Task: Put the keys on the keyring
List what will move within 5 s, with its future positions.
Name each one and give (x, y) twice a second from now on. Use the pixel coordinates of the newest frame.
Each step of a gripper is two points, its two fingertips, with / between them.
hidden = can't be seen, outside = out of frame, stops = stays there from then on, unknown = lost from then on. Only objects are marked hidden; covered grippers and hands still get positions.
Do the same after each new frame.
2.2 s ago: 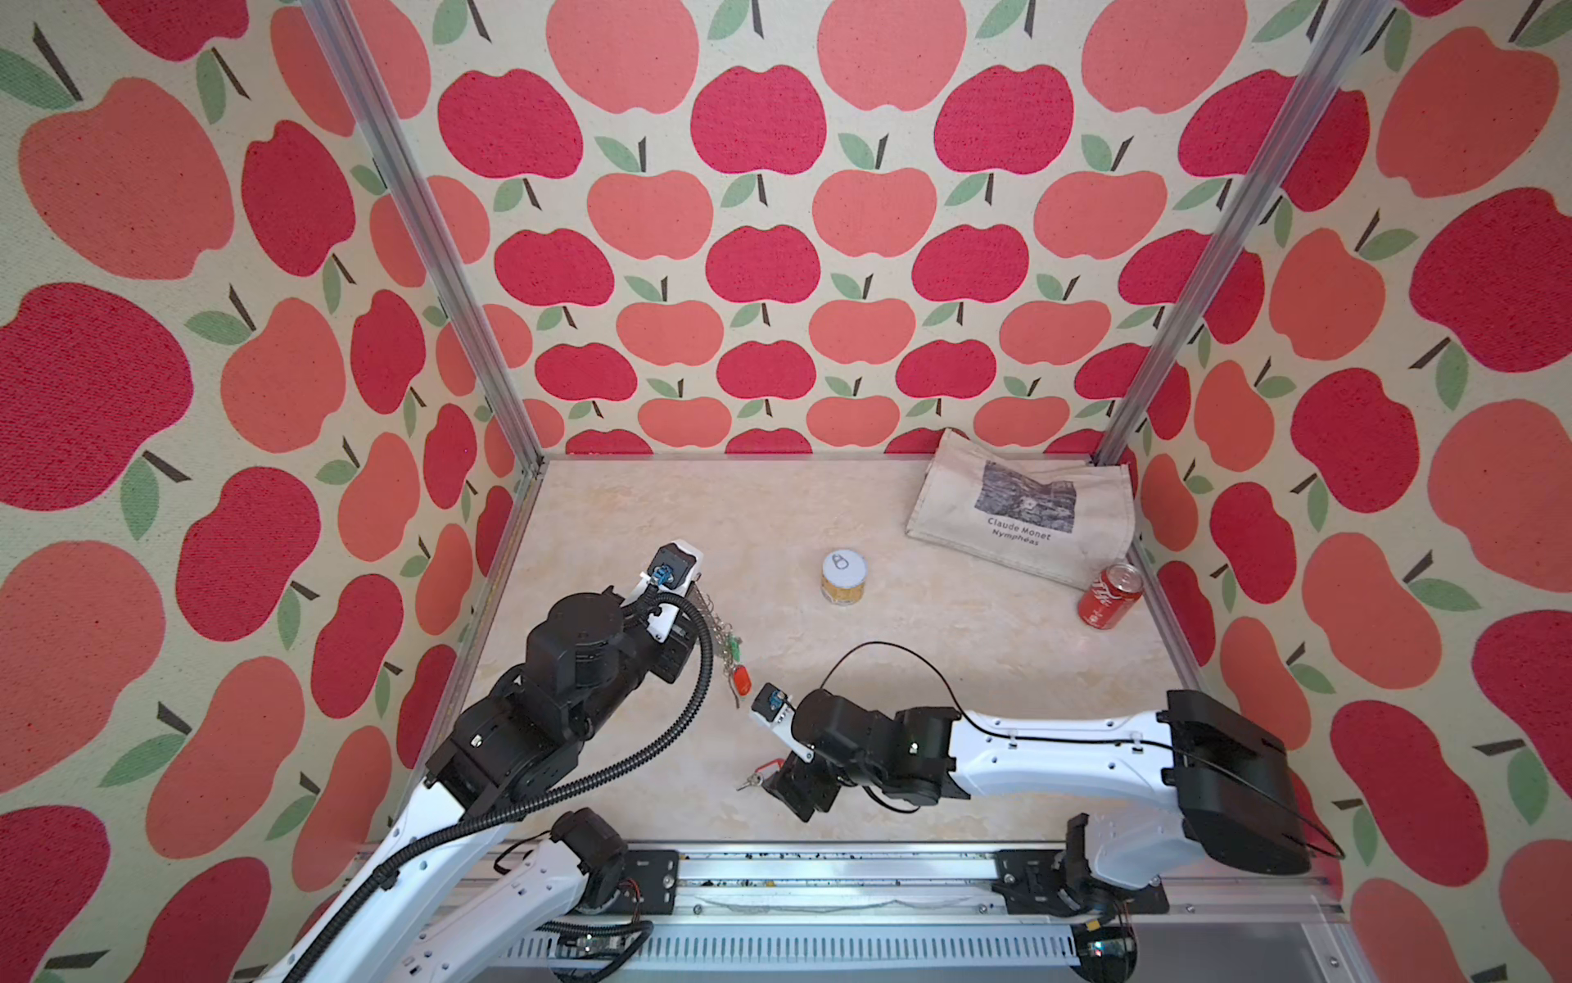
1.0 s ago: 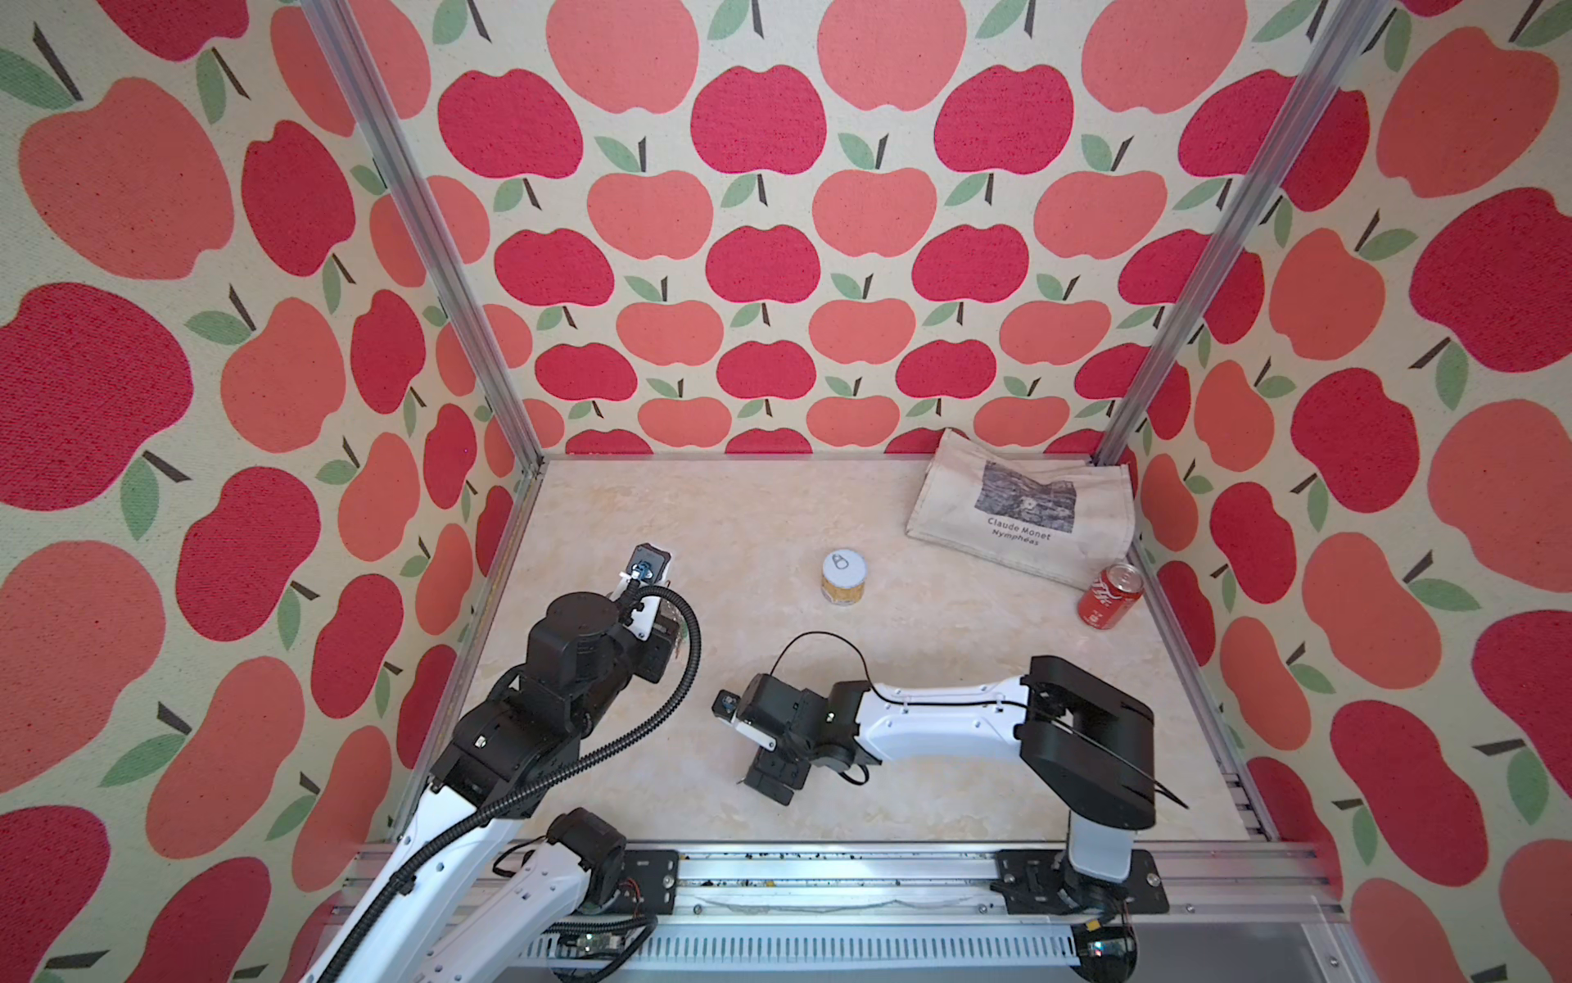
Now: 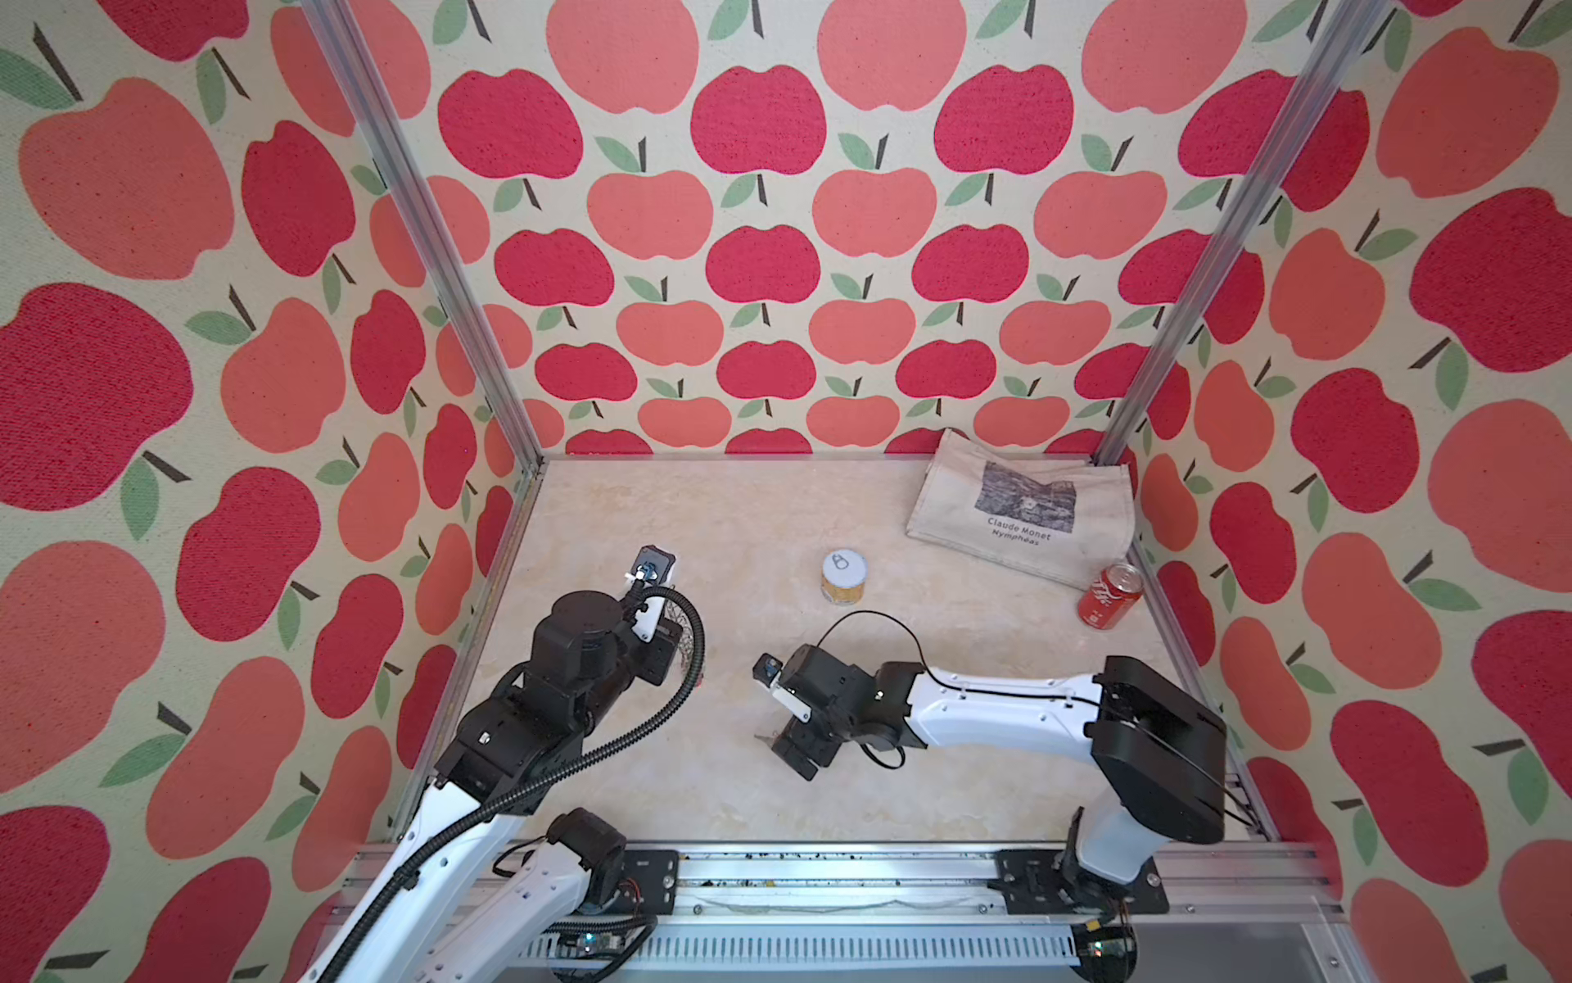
metal keyring holder with tagged keys: (678, 639) (671, 639) (689, 639) (674, 640) (686, 642) (693, 644) (671, 641) (672, 640) (690, 642) (718, 648) (757, 650)
key with red tag: (776, 740) (776, 740) (779, 736) (779, 735) (779, 735) (779, 735) (779, 735) (779, 735) (791, 709) (811, 667) (846, 636)
robot's left gripper: (665, 596)/(666, 596) (663, 596)/(663, 596) (664, 597)/(665, 597) (660, 600)/(661, 600) (659, 601)/(660, 602) (658, 601)/(659, 602) (657, 603)/(657, 603) (656, 605)/(657, 605) (655, 605)/(656, 605) (670, 610)/(671, 610) (768, 615)/(768, 616)
robot's right gripper: (781, 751)/(814, 699) (784, 756)/(817, 703) (786, 747)/(812, 703) (777, 744)/(788, 728) (776, 740)/(785, 727) (774, 736)/(782, 726) (774, 734)/(779, 727) (773, 735)/(777, 728) (775, 732)/(775, 731) (799, 689)/(799, 689) (869, 604)/(869, 603)

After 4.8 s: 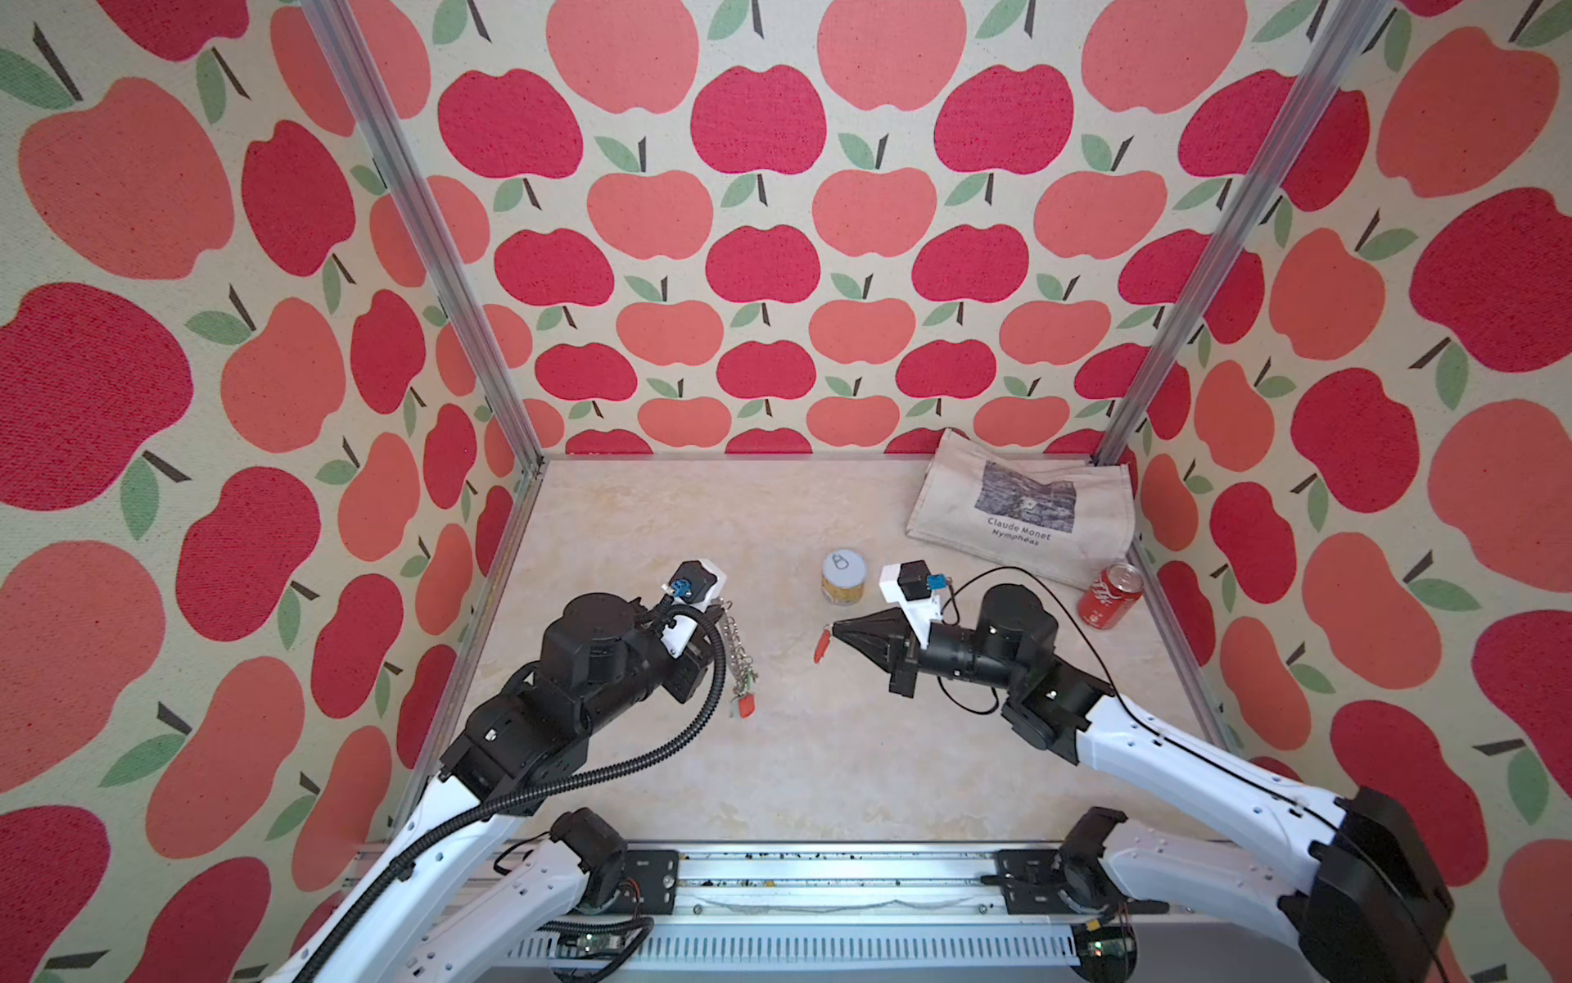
metal keyring holder with tagged keys: (734, 651) (791, 648) (837, 663) (850, 678) stops
key with red tag: (823, 641) (882, 629) (892, 656) (894, 659) (888, 671) stops
robot's left gripper: (719, 611)/(720, 611) (792, 605)/(792, 606) (831, 628)/(831, 629) (855, 648)/(855, 649) stops
robot's right gripper: (833, 631)/(834, 630) (896, 598)/(896, 597) (910, 652)/(910, 651) (904, 654)/(904, 653) (897, 663)/(897, 662) stops

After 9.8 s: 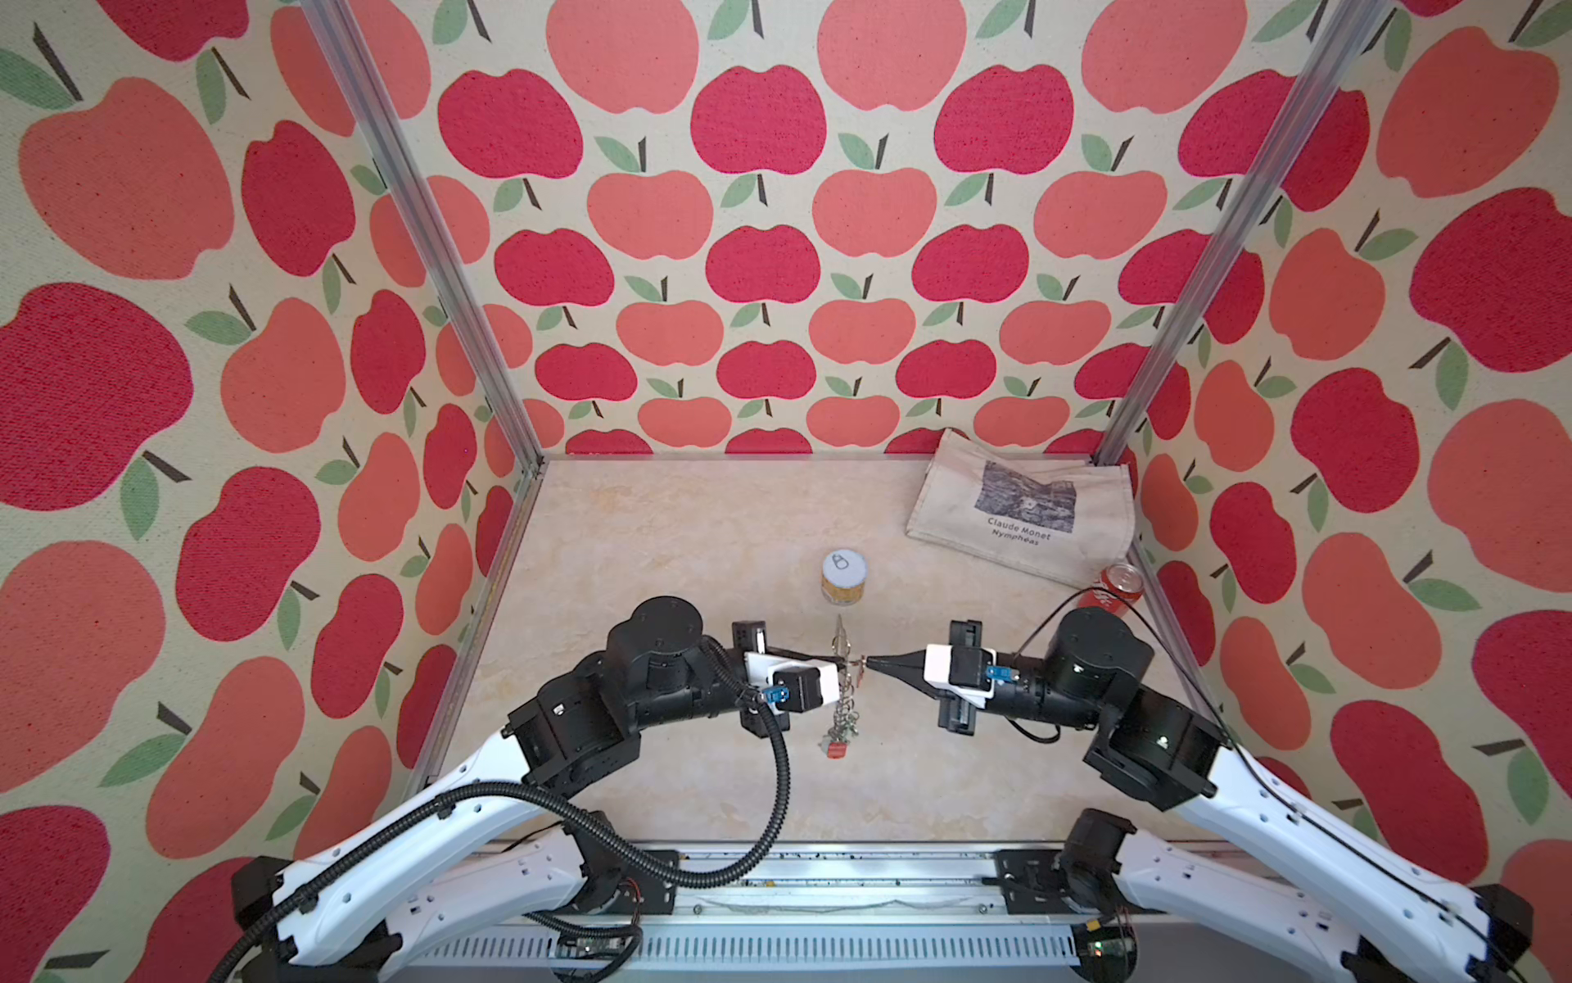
metal keyring holder with tagged keys: (840, 683) (842, 683) (840, 683) (840, 683) (839, 684) (839, 688) (835, 683) (791, 688) (781, 681) stops
key with red tag: (860, 668) (865, 671) (860, 668) (858, 670) (856, 672) (855, 673) (862, 671) (857, 671) (838, 727) (841, 737) (842, 742)
robot's left gripper: (841, 662)/(841, 663) (841, 659)/(841, 660) (840, 659)/(840, 660) (840, 659)/(840, 660) (840, 662)/(840, 663) (840, 668)/(841, 669) (836, 665)/(836, 666) (794, 664)/(795, 665) (771, 655)/(772, 656) stops
robot's right gripper: (868, 662)/(868, 661) (872, 663)/(872, 662) (868, 662)/(869, 661) (866, 662)/(866, 661) (864, 663)/(864, 662) (860, 666)/(860, 665) (869, 659)/(869, 658) (871, 660)/(871, 660) (844, 717)/(845, 717) (843, 747)/(846, 740) (854, 751)/(869, 731)

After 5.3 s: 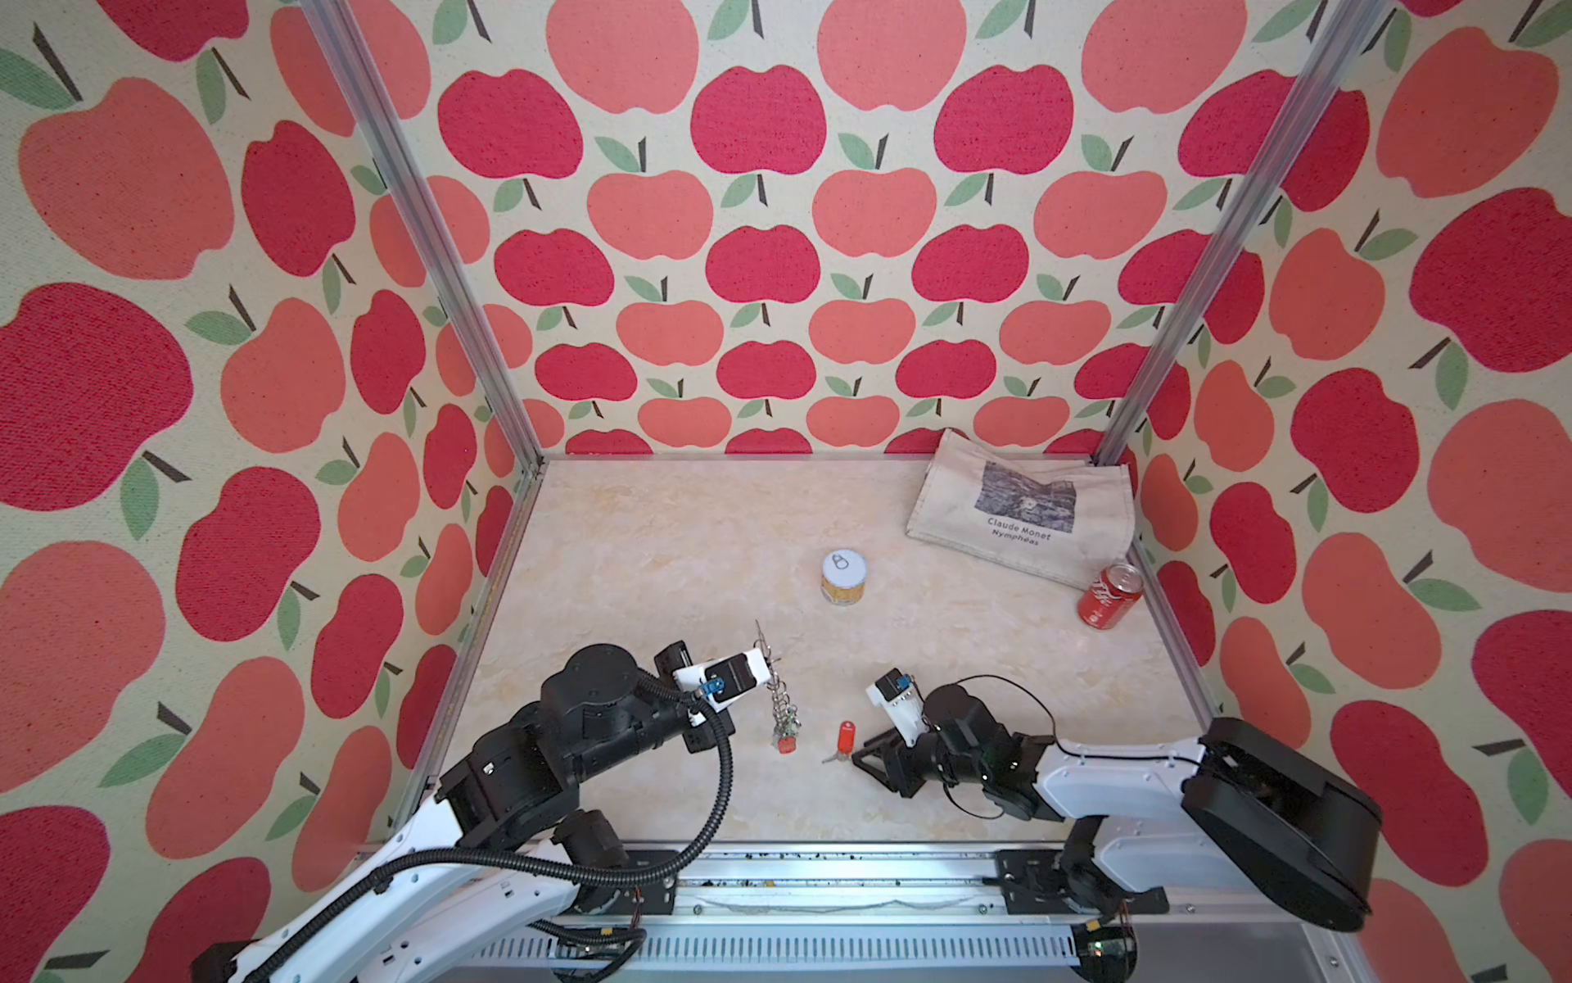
metal keyring holder with tagged keys: (774, 688) (759, 688) (759, 695) (758, 693) (756, 694) (755, 695) (757, 695) (757, 695) (770, 699) (794, 699) (822, 692)
key with red tag: (842, 742) (842, 742) (842, 742) (842, 742) (842, 743) (840, 745) (838, 745) (828, 747) (839, 718) (852, 689) (862, 670)
robot's left gripper: (766, 662)/(766, 663) (757, 665)/(757, 666) (754, 670)/(754, 671) (752, 670)/(752, 671) (751, 670)/(752, 671) (749, 671)/(749, 672) (749, 671)/(749, 672) (749, 671)/(749, 672) (762, 676)/(762, 677) (791, 682)/(791, 682) (825, 664)/(825, 665)
robot's right gripper: (855, 761)/(867, 750) (848, 757)/(859, 754) (850, 754)/(860, 752) (852, 750)/(859, 749) (852, 748)/(855, 747) (847, 753)/(852, 752) (847, 756)/(848, 756) (842, 739)/(842, 738) (851, 702)/(852, 702) (863, 673)/(863, 672) (873, 671)/(873, 670)

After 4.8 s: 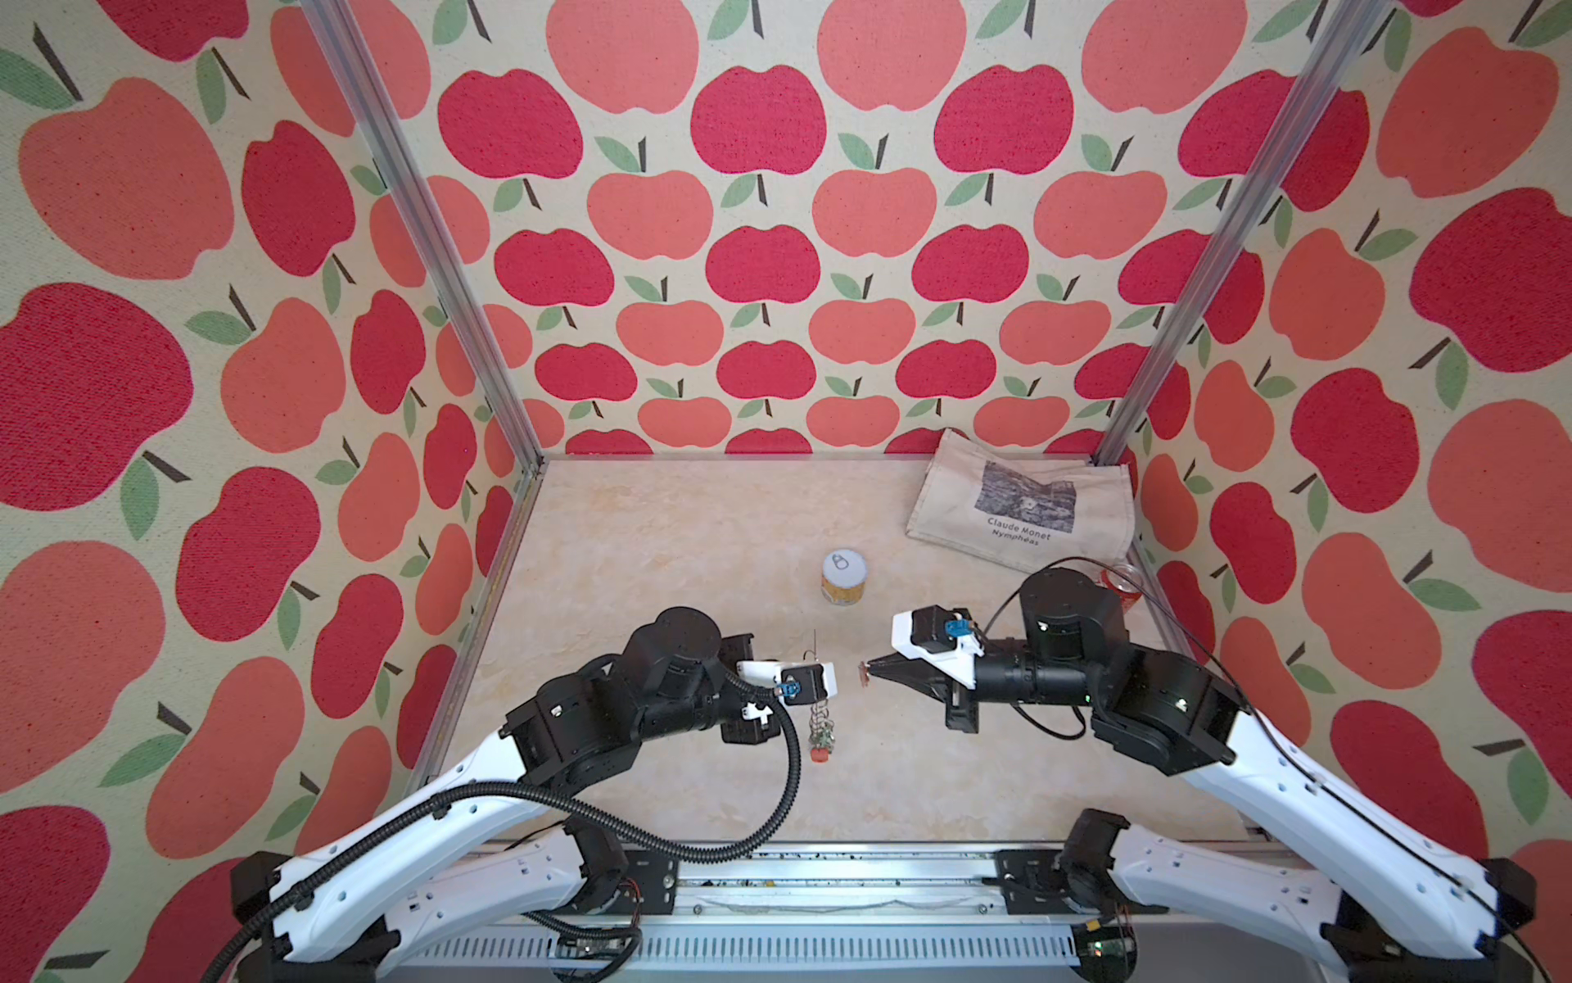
robot's left gripper: (811, 674)/(811, 675) (828, 642)/(828, 643) (836, 653)/(836, 654) stops

